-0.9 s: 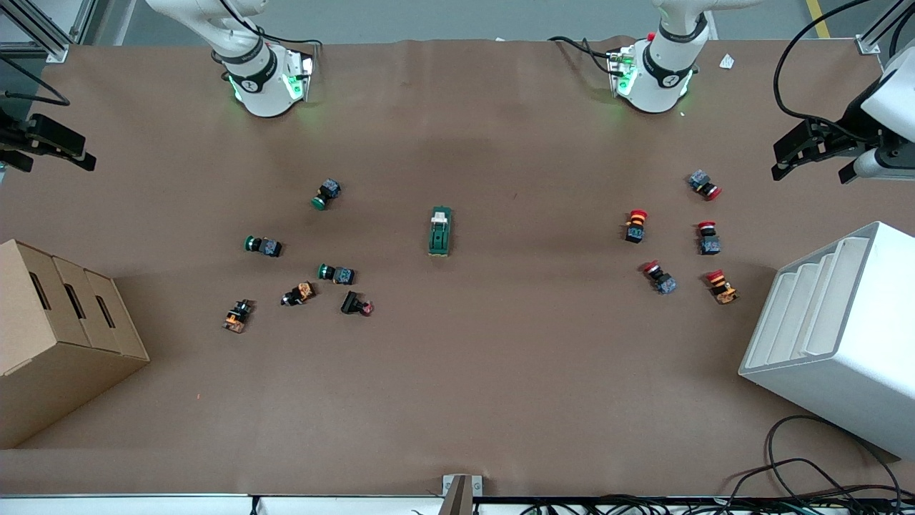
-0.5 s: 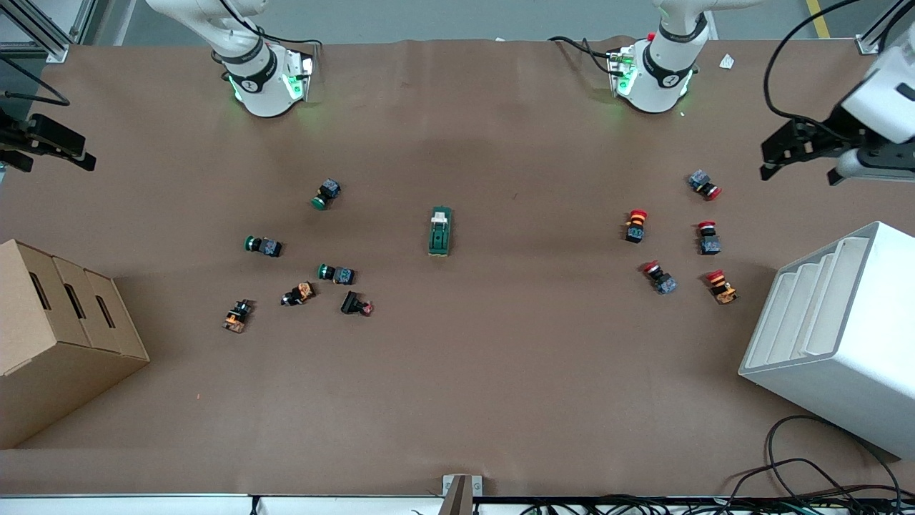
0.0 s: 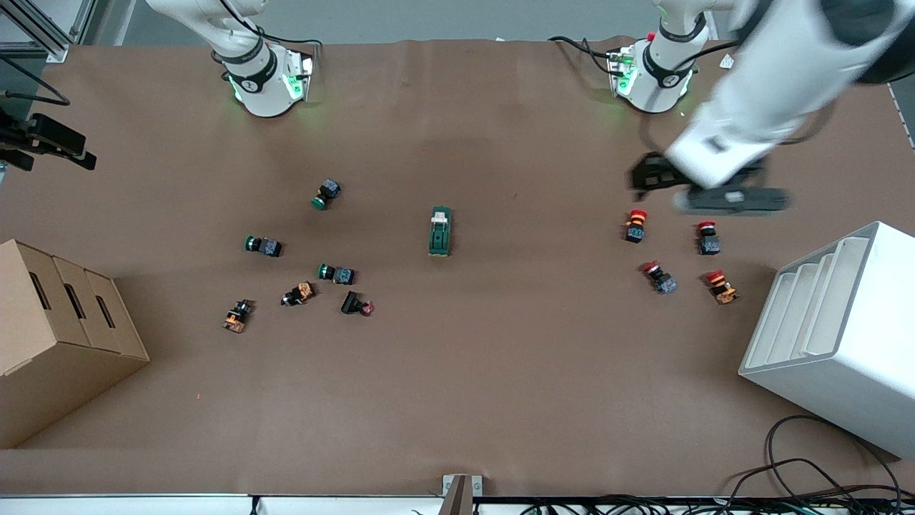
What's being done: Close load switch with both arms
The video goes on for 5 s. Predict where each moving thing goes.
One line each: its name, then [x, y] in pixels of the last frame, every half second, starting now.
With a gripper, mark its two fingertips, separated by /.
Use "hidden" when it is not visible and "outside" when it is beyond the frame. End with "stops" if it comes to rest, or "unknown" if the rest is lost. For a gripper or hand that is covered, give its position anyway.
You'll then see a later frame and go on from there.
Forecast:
load switch white lever handle: [440, 217] [440, 217] [440, 217] [440, 217] [440, 217] [440, 217] [440, 217] hidden hidden hidden [437, 249]
robot's left gripper: [630, 199]/[685, 200] [472, 212]/[515, 199] [427, 208]/[464, 194] [428, 205]/[462, 198] [424, 215]/[458, 215] stops
robot's right gripper: [34, 165]/[93, 164] [33, 175]/[91, 175] [81, 223]/[134, 227] [213, 234]/[252, 256] [345, 231]/[371, 263] [410, 227]/[430, 257] [429, 214]/[448, 241] [437, 215]/[456, 242] [437, 224]/[455, 253] [437, 244]/[454, 273] [428, 252]/[446, 282]

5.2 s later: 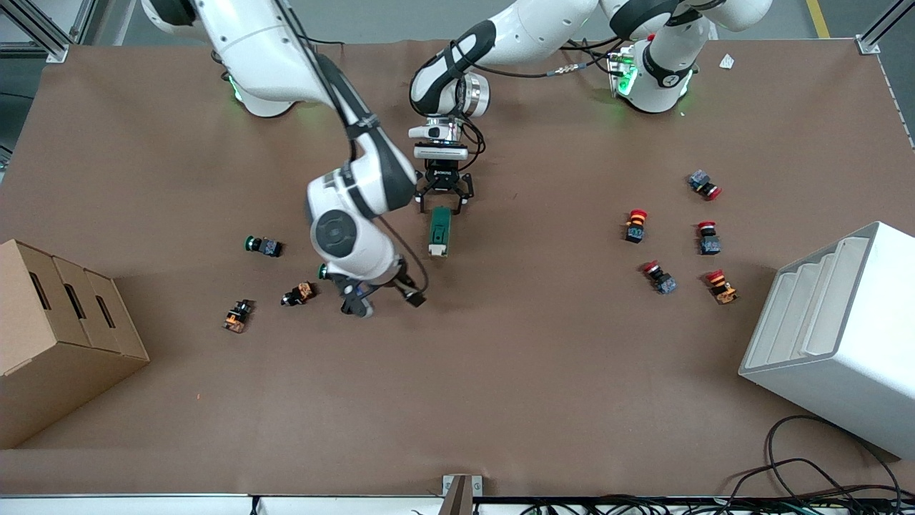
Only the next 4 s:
robot's left gripper: [423, 214]/[457, 215] [424, 214]/[457, 216] [422, 225]/[458, 225] [417, 216]/[456, 211] [443, 229]/[487, 218] [535, 243]/[586, 227] [620, 259]/[673, 245] [695, 243]/[753, 235] [753, 201]/[815, 199]
robot's right gripper: [395, 267]/[417, 296] [253, 271]/[290, 291] [103, 264]/[149, 272] [60, 249]/[110, 254] [84, 236]/[133, 240] [76, 216]/[125, 219] [60, 198]/[114, 200] [37, 198]/[94, 201] [38, 193]/[95, 195]

